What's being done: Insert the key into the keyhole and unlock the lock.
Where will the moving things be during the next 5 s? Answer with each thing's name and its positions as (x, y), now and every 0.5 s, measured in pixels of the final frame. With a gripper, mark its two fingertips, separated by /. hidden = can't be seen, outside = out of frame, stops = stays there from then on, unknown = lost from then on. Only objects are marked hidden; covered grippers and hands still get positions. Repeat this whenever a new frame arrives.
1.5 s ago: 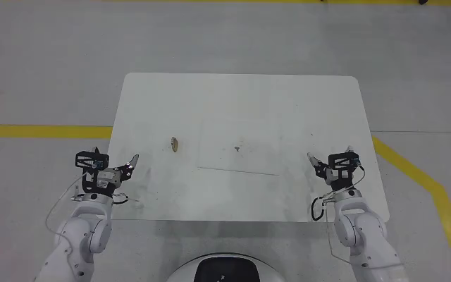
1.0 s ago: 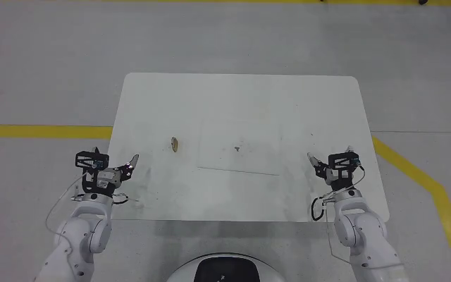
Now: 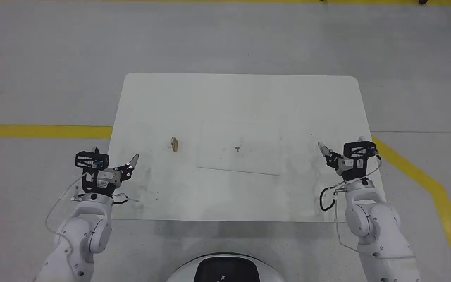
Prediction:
small silver key: (237, 149) (237, 149) (237, 149) (237, 149) (237, 149) (237, 149) hidden hidden hidden hidden (259, 147)
right gripper: (319, 142)/(362, 137) (301, 155)/(344, 147) (284, 167)/(326, 158) (267, 180)/(308, 168) (267, 180)/(308, 168) (266, 159)/(302, 139) (255, 155)/(282, 136) (242, 155)/(259, 139) (233, 153)/(241, 142) (240, 145)/(243, 139) (255, 145)/(258, 142)

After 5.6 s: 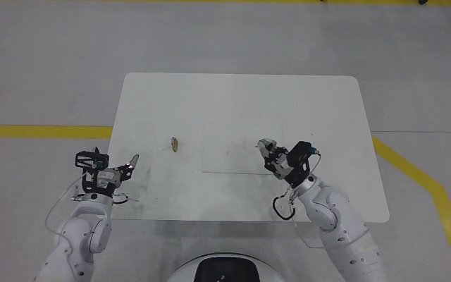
small silver key: (259, 146) (259, 139) (260, 133) (261, 126) (254, 129) (252, 133) (237, 142) stops
left gripper: (137, 155)/(97, 147) (142, 154)/(108, 147) (146, 153)/(120, 146) (150, 152)/(132, 145) (176, 159)/(179, 160) (203, 147)/(206, 156) (224, 139)/(221, 150) (234, 141)/(231, 149) (234, 141)/(232, 146) (232, 140)/(231, 144) (229, 141)/(227, 145)
right gripper: (258, 145)/(261, 142) (259, 139)/(262, 135) (261, 132)/(264, 128) (262, 125)/(265, 121) (255, 130)/(257, 125) (252, 135)/(255, 129) (237, 143)/(239, 137) (236, 144)/(239, 137) (238, 145)/(240, 139) (240, 148)/(243, 141) (240, 150)/(243, 144)

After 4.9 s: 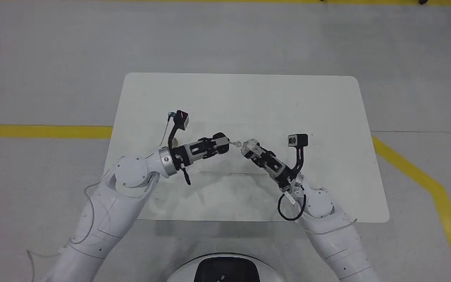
small silver key: (235, 143) (233, 147) (233, 151) (233, 151) (234, 150) (234, 148) (237, 144) (242, 137) stops
left gripper: (229, 140)/(228, 144) (228, 145)/(227, 147) (228, 147)/(227, 149) (228, 147)/(227, 149) (229, 146)/(226, 149) (230, 143)/(224, 147) (214, 143)/(203, 145) (175, 147)/(154, 142) (165, 146)/(142, 140) (175, 143)/(155, 137) (176, 142)/(168, 139)
right gripper: (242, 149)/(245, 143) (235, 155)/(237, 149) (233, 154)/(235, 148) (234, 155)/(236, 149) (234, 154)/(236, 148) (235, 152)/(237, 147) (238, 148)/(240, 144) (244, 142)/(246, 138) stops

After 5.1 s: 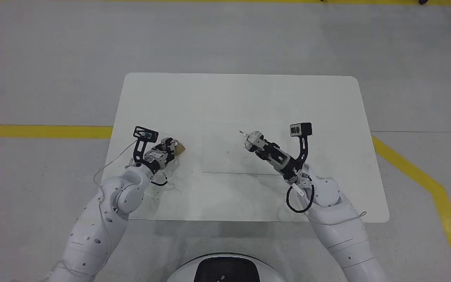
small silver key: (245, 134) (245, 134) (245, 134) (238, 132) (211, 122) (199, 119) (186, 116) (190, 112) (192, 121) (197, 134) (203, 148)
brass padlock: (177, 147) (175, 145) (167, 145) (170, 144) (181, 140) (171, 134) (162, 128) (164, 123) (173, 131) (184, 139) (196, 145)
left gripper: (175, 142)/(171, 140) (172, 141)/(168, 140) (165, 139)/(164, 142) (170, 138)/(167, 143) (181, 135)/(178, 140) (172, 129)/(169, 134) (162, 122)/(159, 127) (166, 117)/(162, 123) (173, 125)/(170, 131) (184, 134)/(181, 140) (195, 140)/(192, 146)
right gripper: (246, 139)/(248, 135) (246, 139)/(248, 135) (246, 139)/(248, 135) (240, 137)/(242, 133) (213, 127)/(215, 123) (201, 124)/(203, 119) (189, 120)/(191, 116) (192, 117)/(194, 113) (195, 124)/(197, 120) (199, 136)/(201, 133) (203, 150)/(205, 147)

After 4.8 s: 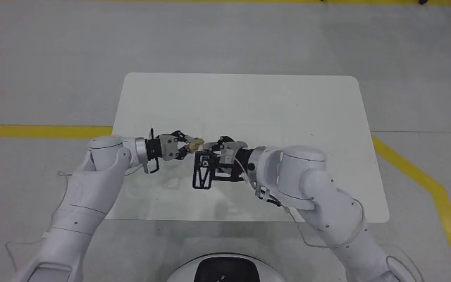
brass padlock: (195, 144) (199, 147) (199, 147) (199, 148) (199, 147) (199, 146) (201, 145) (204, 140) (205, 139) (203, 140) (203, 142)
left gripper: (193, 139)/(191, 145) (197, 142)/(194, 148) (197, 143)/(195, 149) (198, 144)/(195, 150) (198, 143)/(195, 149) (197, 141)/(195, 147) (199, 140)/(197, 147) (202, 135)/(199, 141) (204, 134)/(201, 140) (201, 135)/(198, 142) (201, 137)/(199, 143)

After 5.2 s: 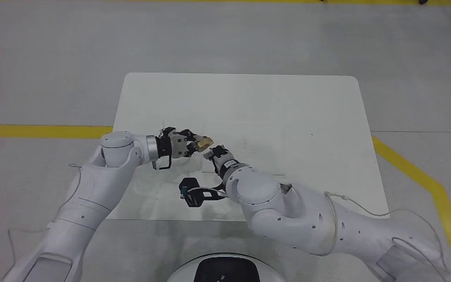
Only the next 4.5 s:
small silver key: (209, 150) (209, 149) hidden hidden hidden hidden hidden hidden (199, 133) (202, 141)
brass padlock: (204, 143) (205, 143) (205, 143) (204, 144) (203, 142) (201, 140) (199, 137) (195, 127) (194, 124) (197, 132)
left gripper: (202, 137)/(199, 144) (204, 137)/(201, 144) (204, 137)/(201, 144) (204, 137)/(201, 144) (202, 136)/(199, 142) (200, 134)/(198, 141) (198, 133)/(196, 139) (194, 121)/(192, 127) (193, 117)/(191, 124) (196, 125)/(194, 132)
right gripper: (205, 155)/(211, 150) (206, 153)/(211, 148) (206, 152)/(212, 147) (207, 150)/(212, 145) (205, 145)/(211, 139) (202, 137)/(209, 132) (199, 130)/(208, 125) (201, 148)/(209, 142) (200, 156)/(207, 150) (196, 151)/(203, 145)

